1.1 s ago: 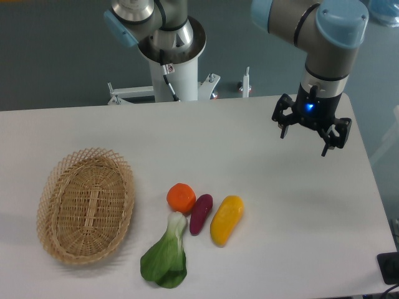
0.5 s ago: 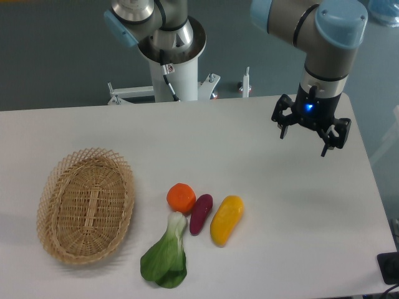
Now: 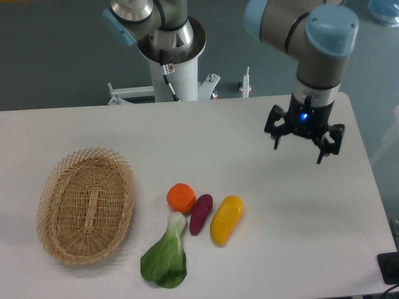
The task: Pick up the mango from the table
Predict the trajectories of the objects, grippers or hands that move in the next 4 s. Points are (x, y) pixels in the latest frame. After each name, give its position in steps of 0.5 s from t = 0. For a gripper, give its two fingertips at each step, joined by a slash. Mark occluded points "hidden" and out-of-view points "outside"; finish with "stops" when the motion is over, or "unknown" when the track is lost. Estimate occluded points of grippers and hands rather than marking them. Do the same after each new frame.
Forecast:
yellow mango: (226, 220) (226, 220) (226, 220) (226, 220) (226, 220) (229, 221) (233, 220) (233, 211) (234, 199)
gripper: (315, 160)/(276, 147) (289, 203)/(251, 193) (259, 206)/(228, 193) (250, 208)/(220, 194) (246, 216)/(217, 202) (240, 218)/(223, 209) (255, 216)/(235, 210) (250, 199)/(225, 194) (252, 191)/(226, 187)

